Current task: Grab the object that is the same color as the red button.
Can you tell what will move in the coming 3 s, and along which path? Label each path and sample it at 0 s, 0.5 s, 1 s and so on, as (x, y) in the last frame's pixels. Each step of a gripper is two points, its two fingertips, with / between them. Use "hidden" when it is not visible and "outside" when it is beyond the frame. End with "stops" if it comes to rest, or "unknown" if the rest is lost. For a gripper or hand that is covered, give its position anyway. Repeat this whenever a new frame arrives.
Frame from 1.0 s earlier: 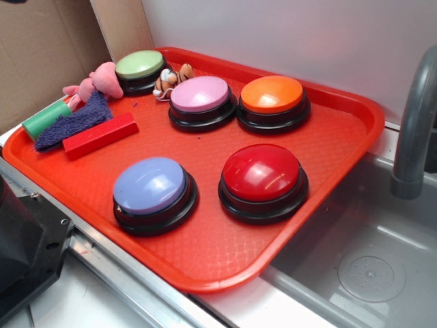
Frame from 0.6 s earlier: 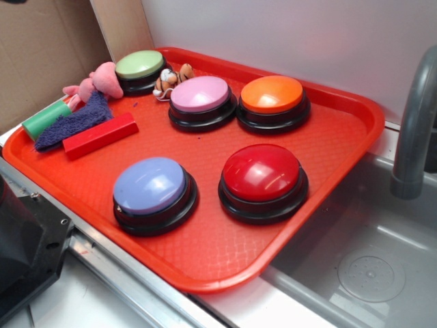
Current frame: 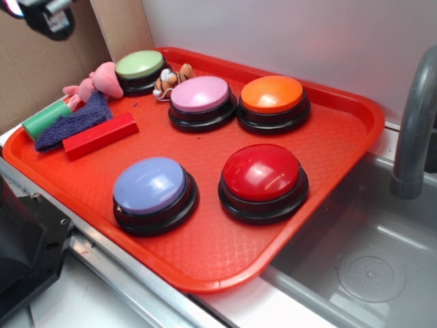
red rectangular block: (100, 137) (100, 137) (100, 137) (100, 137) (99, 137) (94, 122) (85, 96)
robot's right gripper: (33, 16)/(66, 32) (81, 58)/(106, 74) (106, 90)/(131, 110) (122, 113)/(141, 135) (127, 123)/(142, 139) (120, 127)/(135, 140) (92, 65)/(117, 72)

